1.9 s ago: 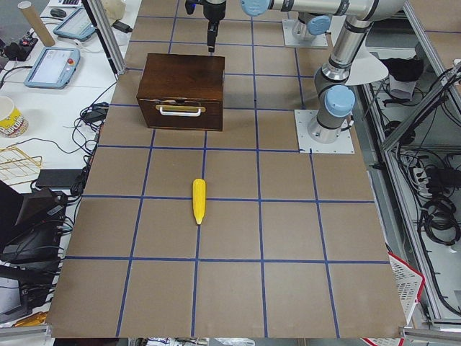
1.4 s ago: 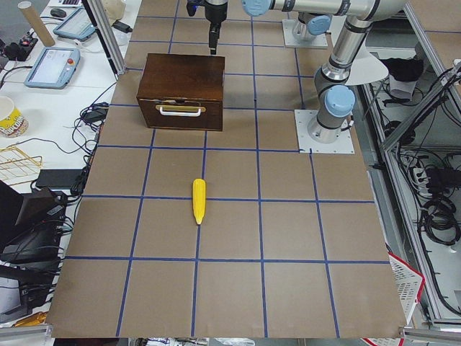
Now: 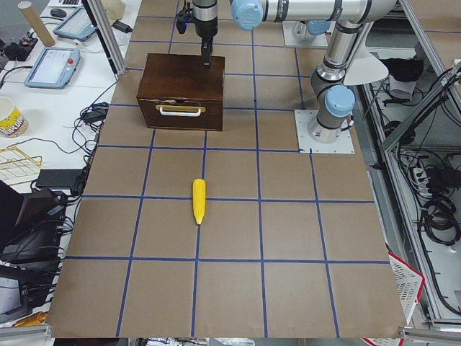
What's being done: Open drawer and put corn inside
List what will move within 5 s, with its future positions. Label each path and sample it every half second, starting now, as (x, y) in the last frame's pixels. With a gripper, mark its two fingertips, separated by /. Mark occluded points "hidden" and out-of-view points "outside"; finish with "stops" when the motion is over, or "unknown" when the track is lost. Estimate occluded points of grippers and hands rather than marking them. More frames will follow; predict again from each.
robot's left gripper: (208, 68)/(210, 52) (200, 99)/(203, 81) (187, 121)/(190, 102) (179, 129)/(182, 110) (180, 129)/(181, 110) (182, 131)/(183, 112) (183, 132)/(184, 113) (183, 134)/(184, 114) (182, 135)/(183, 115) (180, 138)/(181, 118) (180, 143)/(180, 123)

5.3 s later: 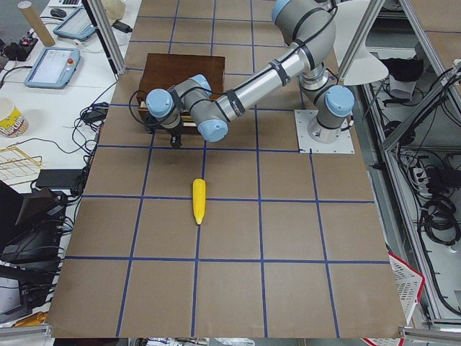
robot's left gripper: (180, 144)/(180, 124) (180, 148)/(181, 128) (180, 150)/(180, 130) (181, 155)/(180, 135) (181, 159)/(180, 138) (181, 160)/(180, 139) (181, 161)/(180, 140) (180, 161)/(180, 140) (184, 175)/(191, 154) (188, 186)/(204, 169) (184, 188)/(206, 180)

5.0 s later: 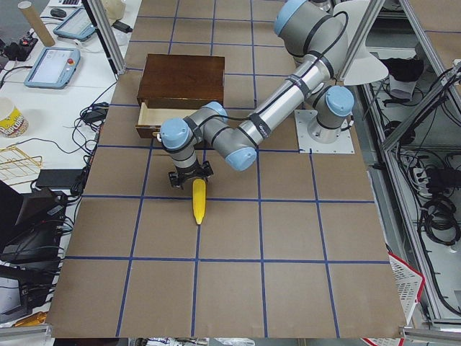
yellow corn cob: (199, 200) (199, 200) (199, 200) (199, 200) (198, 200) (197, 200) (193, 199) (189, 184) (184, 156) (182, 132) (183, 115)
robot's left gripper: (184, 188)/(206, 180) (188, 192)/(211, 191) (192, 195)/(214, 196) (190, 197)/(211, 198) (189, 199)/(210, 200) (189, 199)/(206, 200) (190, 198)/(200, 198) (181, 190)/(190, 189) (175, 161)/(181, 157) (178, 132)/(182, 127) (181, 117)/(182, 111)

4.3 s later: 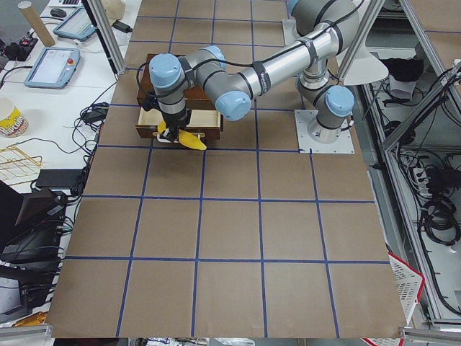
yellow corn cob: (181, 137) (183, 120) (184, 105) (184, 107) (185, 110) (186, 114) (189, 118) (191, 122) stops
robot's left gripper: (178, 141)/(182, 136) (180, 119)/(181, 114) (182, 111)/(182, 106) (182, 113)/(183, 108) (183, 119)/(184, 113) (183, 122)/(185, 113) (183, 123)/(185, 108) (182, 112)/(185, 97) (190, 79)/(193, 64) (206, 55)/(210, 42) (217, 54)/(220, 40)

